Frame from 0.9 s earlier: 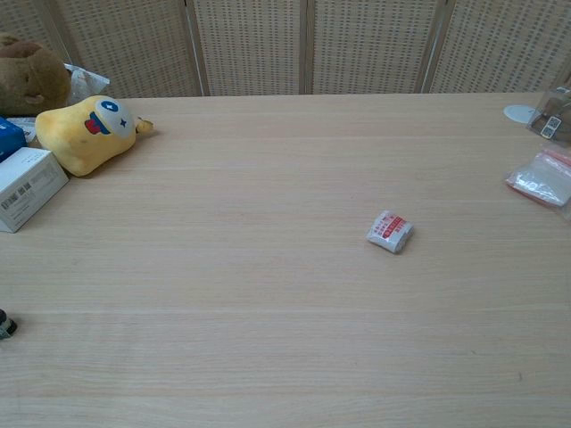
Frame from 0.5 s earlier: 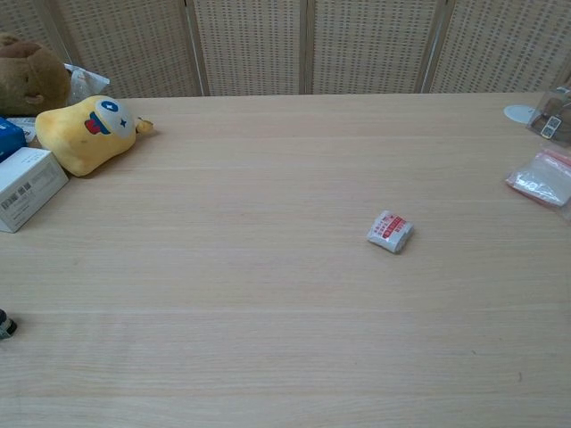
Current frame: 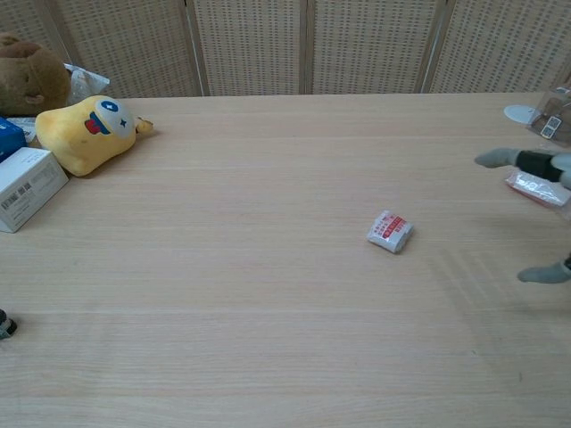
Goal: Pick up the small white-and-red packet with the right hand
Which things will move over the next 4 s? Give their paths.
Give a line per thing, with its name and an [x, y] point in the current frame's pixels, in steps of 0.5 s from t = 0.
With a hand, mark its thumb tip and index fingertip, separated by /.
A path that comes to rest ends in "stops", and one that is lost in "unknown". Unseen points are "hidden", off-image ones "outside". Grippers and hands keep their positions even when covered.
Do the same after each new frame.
small white-and-red packet: [390, 232] [390, 232] [390, 232] [390, 232] [390, 232] [389, 232] [390, 215] [382, 173] [367, 118]
right robot hand: [519, 276]/[476, 160] [444, 256]/[427, 166] [408, 241]/[402, 174] [393, 249]/[385, 187] [387, 255]/[374, 204] [378, 254]/[371, 218] [375, 241]/[378, 211] [364, 205]/[373, 174] [347, 154]/[357, 119]

